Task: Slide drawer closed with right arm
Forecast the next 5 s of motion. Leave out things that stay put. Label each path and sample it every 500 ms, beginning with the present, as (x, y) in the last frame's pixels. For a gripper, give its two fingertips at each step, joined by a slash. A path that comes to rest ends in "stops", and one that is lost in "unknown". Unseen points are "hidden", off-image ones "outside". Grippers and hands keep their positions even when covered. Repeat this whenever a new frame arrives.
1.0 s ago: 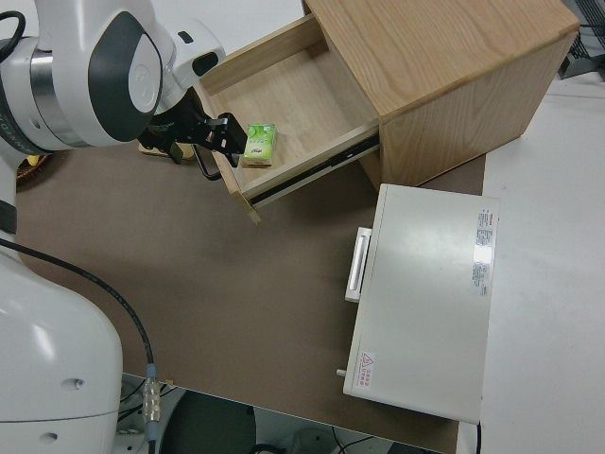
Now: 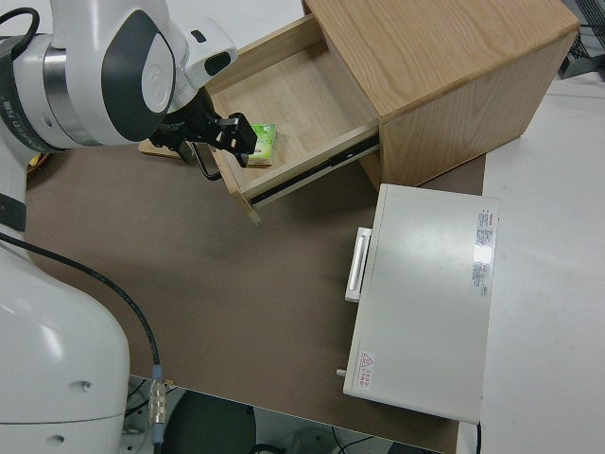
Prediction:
wooden drawer with black handle: (279, 113) (279, 113) (279, 113) (279, 113) (279, 113) (279, 113) (279, 113) (295, 105) (323, 91) (350, 78) (381, 62)
small green carton: (259, 145) (259, 145) (259, 145) (259, 145) (259, 145) (259, 145) (259, 145) (275, 136) (303, 122) (330, 108) hidden
black robot gripper: (242, 166)/(247, 162) (223, 172)/(229, 167) (198, 175)/(206, 171) (172, 178)/(182, 173) (151, 180)/(163, 176) (167, 178)/(178, 175) (181, 174)/(192, 171) (207, 167)/(217, 163) (239, 159)/(248, 155) (271, 151)/(280, 146) (303, 142)/(311, 137)

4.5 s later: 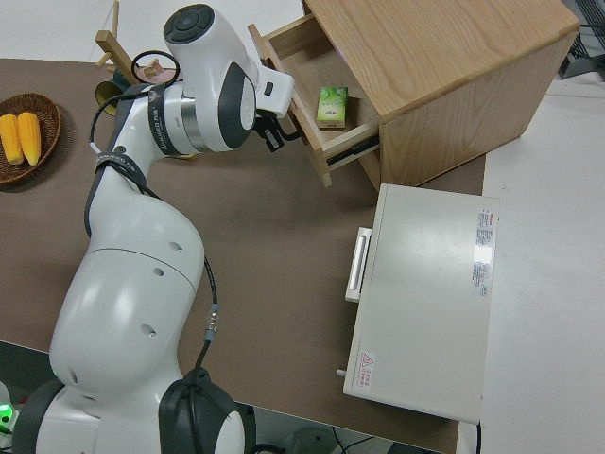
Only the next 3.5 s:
wooden drawer with black handle: (352, 77) (383, 61) (409, 48) stops
black robot gripper: (273, 150)/(282, 146) (306, 142)/(314, 137) (333, 134)/(341, 128) (329, 131)/(336, 125) (320, 129)/(327, 123) (278, 129)/(285, 121) (262, 140)/(268, 133) (254, 151)/(259, 145)

